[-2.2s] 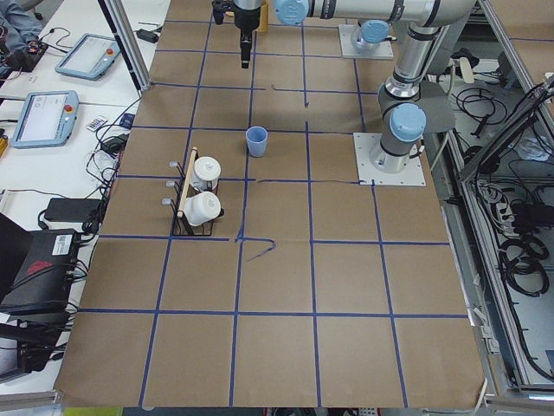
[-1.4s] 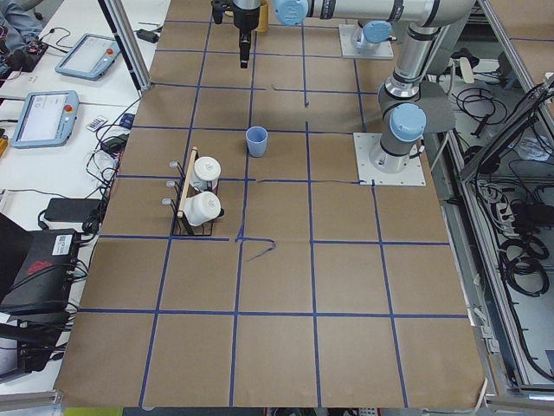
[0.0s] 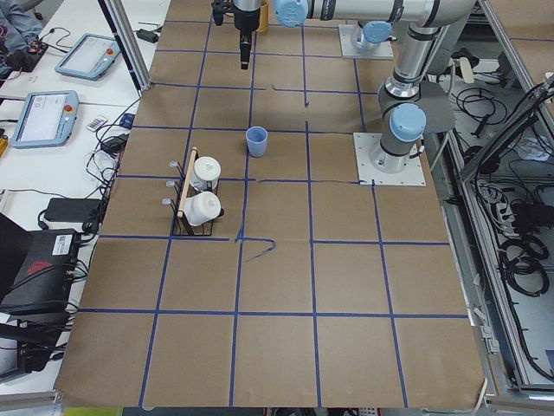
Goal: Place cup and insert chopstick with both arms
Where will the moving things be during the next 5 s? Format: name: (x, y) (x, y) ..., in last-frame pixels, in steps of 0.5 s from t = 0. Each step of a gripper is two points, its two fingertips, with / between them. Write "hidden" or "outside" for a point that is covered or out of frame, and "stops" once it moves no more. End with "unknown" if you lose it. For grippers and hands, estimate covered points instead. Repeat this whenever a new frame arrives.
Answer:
light blue cup: (256, 141) (256, 141) (256, 141) (256, 141) (256, 141) (256, 135) (254, 119) (256, 102) (262, 83) (264, 77) (265, 79)
robot's left gripper: (245, 70)/(245, 53) (245, 85)/(246, 67) (251, 132)/(253, 112) (259, 147)/(260, 127) (260, 152)/(261, 134) (259, 154)/(259, 144) (256, 140)/(256, 139) (256, 100)/(256, 99) (265, 82)/(264, 81) (268, 83)/(268, 82) (263, 81)/(262, 74)
robot's right gripper: outside outside outside outside (249, 1)/outside outside outside outside outside outside outside

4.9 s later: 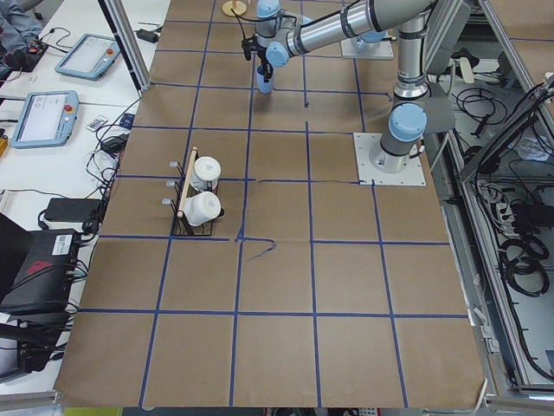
pink chopstick: hidden hidden hidden (250, 43) hidden hidden (253, 57) (258, 64) (263, 69) stops
robot's left gripper: (265, 83)/(264, 78) (251, 77)/(250, 61) (247, 91)/(250, 75) (254, 85)/(257, 69) (254, 69)/(256, 52) stops
robot's right gripper: outside outside outside (237, 5)/(238, 4) (247, 20)/(248, 19) (251, 24)/(251, 23) (252, 28)/(252, 22) (246, 17)/(248, 5) outside outside outside

